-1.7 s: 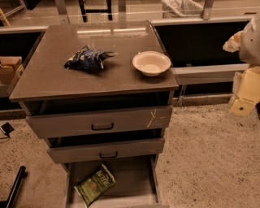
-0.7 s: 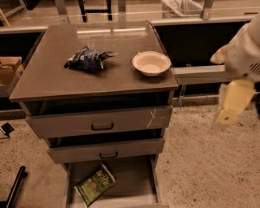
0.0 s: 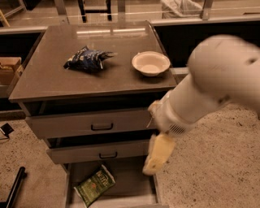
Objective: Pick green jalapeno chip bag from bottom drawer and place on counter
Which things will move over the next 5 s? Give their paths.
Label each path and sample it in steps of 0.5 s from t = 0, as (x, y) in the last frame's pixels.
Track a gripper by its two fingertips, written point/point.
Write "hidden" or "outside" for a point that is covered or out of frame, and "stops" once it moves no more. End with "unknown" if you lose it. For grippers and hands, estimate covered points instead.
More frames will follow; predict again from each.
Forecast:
robot gripper: (149, 109)/(147, 173) (140, 118)/(140, 183) (128, 130)/(125, 191) (117, 139)/(111, 195) (113, 139)/(108, 193) (114, 143)/(108, 195) (114, 151)/(109, 198) (116, 154)/(111, 198) (122, 154)/(115, 192) (121, 156)/(115, 193) (120, 159)/(115, 195)

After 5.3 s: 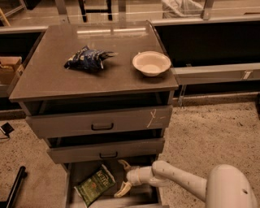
green jalapeno chip bag: (95, 185) (95, 185) (95, 185) (95, 185) (95, 185) (95, 185) (95, 185) (95, 185) (95, 184) (108, 185) (114, 184)
robot gripper: (119, 161)/(115, 196) (117, 160)/(113, 195) (115, 160)/(111, 193) (113, 163)/(108, 196) (110, 166)/(106, 199) (109, 169)/(105, 197) (108, 176)/(106, 191) (107, 181)/(107, 184) (107, 180)/(107, 183) (111, 181)/(111, 183) (114, 179)/(114, 182)

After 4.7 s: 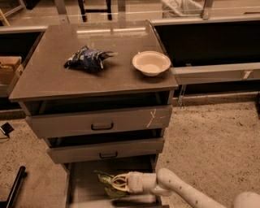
green jalapeno chip bag: (112, 185) (114, 183) (117, 182) (125, 164) (127, 155) (126, 143) (125, 113) (125, 87) (122, 54) (121, 26) (127, 9)
robot gripper: (112, 181)/(112, 184) (115, 179)/(115, 182) (119, 177)/(119, 180) (127, 156)/(127, 159) (130, 146)/(130, 149) (129, 133)/(129, 137) (128, 100)/(128, 103) (130, 67)/(131, 72) (126, 29)/(128, 34) outside outside

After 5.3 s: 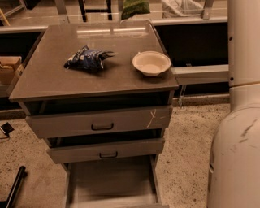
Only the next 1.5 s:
green jalapeno chip bag: (132, 2) (130, 9) (135, 32) (143, 50)

